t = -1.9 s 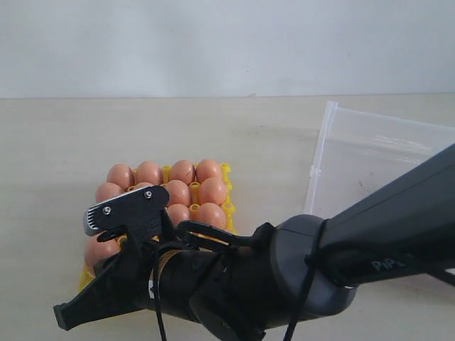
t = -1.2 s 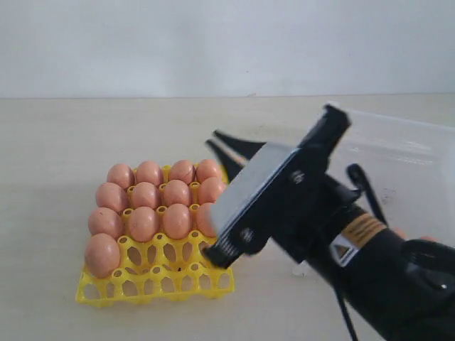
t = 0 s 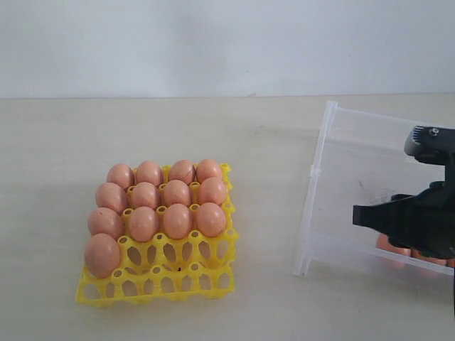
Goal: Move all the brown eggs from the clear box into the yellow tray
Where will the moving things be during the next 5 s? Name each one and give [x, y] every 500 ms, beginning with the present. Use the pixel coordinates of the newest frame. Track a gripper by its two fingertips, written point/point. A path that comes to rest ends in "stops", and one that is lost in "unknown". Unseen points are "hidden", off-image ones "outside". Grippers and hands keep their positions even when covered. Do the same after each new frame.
brown egg: [393, 247] [393, 247] [379, 245] [306, 220] [304, 179] [297, 140] [225, 150] [153, 207] [128, 239] [125, 244] [126, 245]
brown egg: [429, 256] [429, 256] [427, 256] [392, 251] [376, 250] [361, 250] [369, 253] hidden hidden [369, 253] hidden
brown egg: [454, 269] hidden [452, 268] [428, 264] [415, 265] [404, 265] hidden hidden hidden hidden [404, 265]
clear plastic box: [391, 199] [391, 199] [389, 200] [368, 198] [356, 197] [345, 196] stops
robot's right gripper: [383, 214]/[408, 217] [387, 227]/[424, 230] [363, 233]/[391, 235] [285, 218]/[309, 216] [271, 197]/[294, 189] [282, 135]/[305, 122] [212, 141]/[235, 133] [134, 211]/[157, 192] [109, 235]/[135, 221] [108, 229]/[133, 218] [116, 238]/[141, 228]

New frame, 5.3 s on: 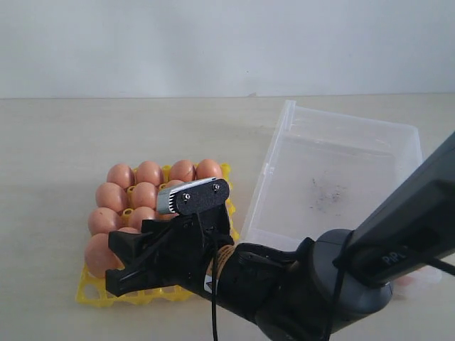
brown egg: [404, 265] hidden hidden [404, 265] [404, 265] [404, 265] [404, 265] [404, 265] [405, 265] [410, 267] [413, 268]
robot's right gripper: [117, 237]/[142, 228] [113, 238]/[153, 225] [162, 196]/[183, 183] [165, 246]/[165, 246] [134, 264]/[134, 264] [307, 236]/[321, 231] [356, 224]/[385, 226] [345, 238]/[389, 242] [347, 237]/[388, 242] [361, 241]/[387, 244] [343, 211]/[345, 211]

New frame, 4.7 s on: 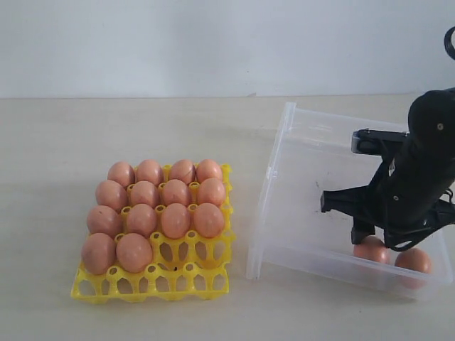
brown egg: [371, 255] [370, 259] [358, 253] [351, 240] [316, 223] [239, 202] [168, 239] [155, 252] [163, 250] [167, 248] [168, 247]
clear plastic box: [350, 200] [350, 200] [350, 200] [350, 200] [350, 200] [350, 200] [350, 200] [351, 200] [353, 201] [356, 201] [360, 202]
robot's right gripper: [359, 239]/[384, 242] [336, 203]/[336, 203] [363, 236]/[399, 236] [338, 247]/[372, 253] [310, 193]/[337, 194] [252, 163]/[274, 155] [142, 225]/[167, 217] [148, 244]/[174, 237] [151, 244]/[178, 237] [152, 239]/[189, 229] [176, 244]/[176, 244]

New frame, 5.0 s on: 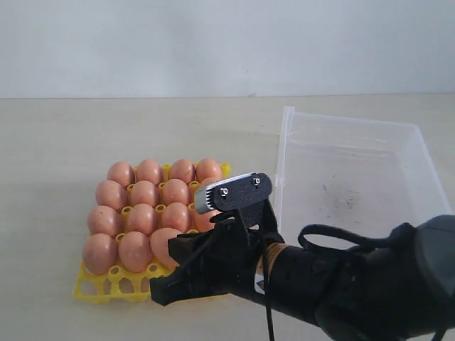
brown egg: [135, 251] [134, 252] [134, 252] [134, 252] [126, 252] stops
brown egg: [168, 247] [171, 248] [171, 248] [171, 248] [163, 251] [160, 254] stops
clear plastic box: [360, 202] [360, 202] [360, 202] [359, 202] [363, 203] [364, 203] [364, 203] [364, 203] [364, 203] [367, 204] [370, 205]
robot's right gripper: [176, 244]/[176, 244] [186, 251]/[186, 251] [183, 238]/[183, 238] [199, 250]/[199, 250] [187, 243]/[187, 243] [218, 210]/[218, 210] outside [426, 230]/outside [427, 236]/outside [418, 248]/outside [425, 243]/outside

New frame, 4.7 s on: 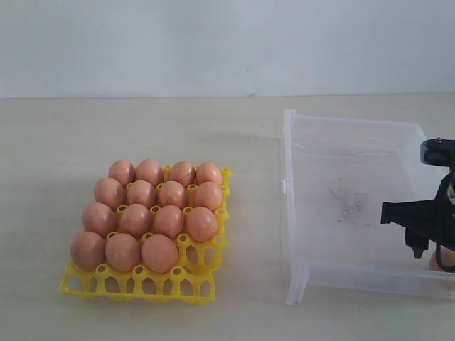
brown egg: [446, 266] [442, 266] [438, 265] [425, 259] [385, 234] [376, 186] [318, 178] [224, 214] [193, 231] [193, 234] [196, 245]
robot's right gripper: [426, 251]/outside [425, 243]/outside [421, 249]/outside [409, 249]/[451, 260] [360, 211]/[385, 213] [326, 178]/[347, 175] [304, 168]/[324, 158] [188, 208]/[208, 191] [156, 234]/[178, 215] [166, 226]/[188, 209] [176, 234]/[199, 220]

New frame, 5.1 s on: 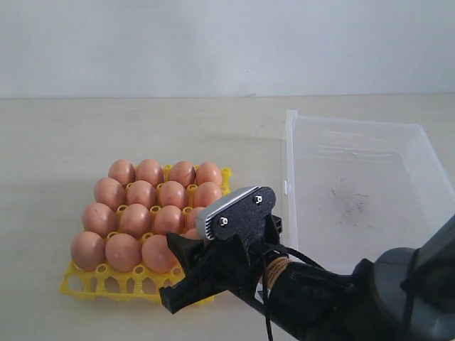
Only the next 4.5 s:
brown egg: [123, 252] [124, 252] [129, 249] [130, 248] stops
brown egg: [160, 254] [160, 253] [164, 247] [165, 246] stops
brown egg: [196, 247] [192, 242] [201, 239] [205, 240] stops
robot's right gripper: [174, 236]/[197, 222] [171, 231]/[194, 218] [170, 229]/[205, 212] [186, 183]/[224, 166] [203, 242]/[203, 242] [181, 248]/[181, 248] [304, 199]/[304, 199] [417, 129]/[417, 129] outside outside

